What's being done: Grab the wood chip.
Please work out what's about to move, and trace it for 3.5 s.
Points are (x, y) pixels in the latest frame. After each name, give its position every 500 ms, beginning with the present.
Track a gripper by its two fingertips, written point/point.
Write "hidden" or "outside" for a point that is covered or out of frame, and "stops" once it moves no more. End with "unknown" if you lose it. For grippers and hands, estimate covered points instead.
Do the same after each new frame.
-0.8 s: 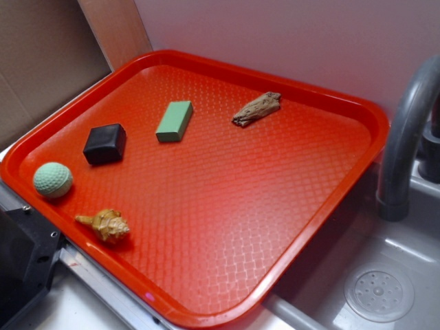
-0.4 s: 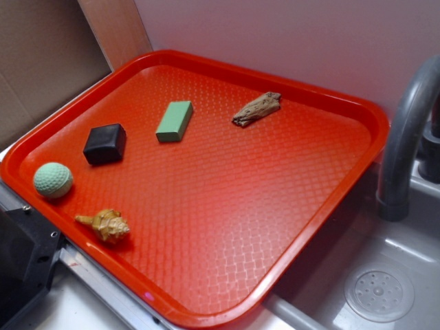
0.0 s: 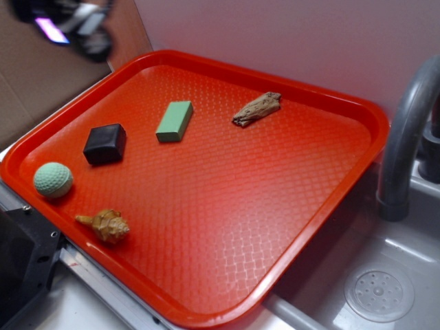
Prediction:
brown wood chip: (257, 109) (257, 109) (257, 109) (257, 109) (257, 109) (254, 109) (222, 113) (137, 56)
robot's right gripper: (44, 27)/(74, 36) (163, 55)/(196, 60) (165, 57)/(198, 61) (209, 92)/(239, 99) (238, 99)/(269, 113) (260, 101)/(281, 110) (239, 108)/(255, 116) (144, 46)/(160, 47)

